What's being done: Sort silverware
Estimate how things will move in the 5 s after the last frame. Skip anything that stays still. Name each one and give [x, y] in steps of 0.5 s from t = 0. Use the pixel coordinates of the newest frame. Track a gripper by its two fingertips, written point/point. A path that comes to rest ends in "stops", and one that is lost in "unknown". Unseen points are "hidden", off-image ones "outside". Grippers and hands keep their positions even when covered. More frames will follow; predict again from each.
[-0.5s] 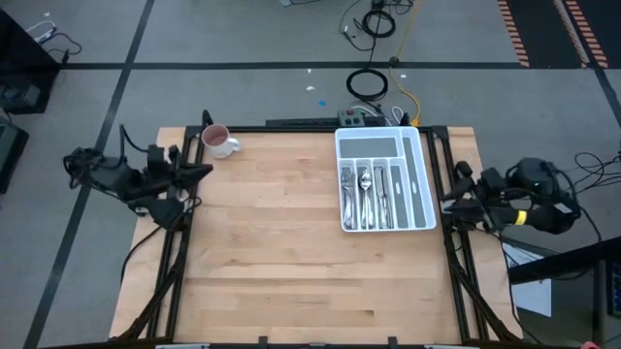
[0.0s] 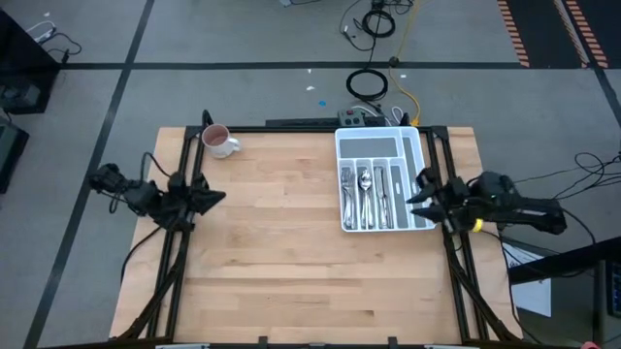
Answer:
robot's left gripper: [225, 192]/[224, 193] [240, 210]/[239, 211] stops
robot's right gripper: [412, 211]/[408, 203] [400, 215]/[396, 208] [395, 219]/[392, 211] stops

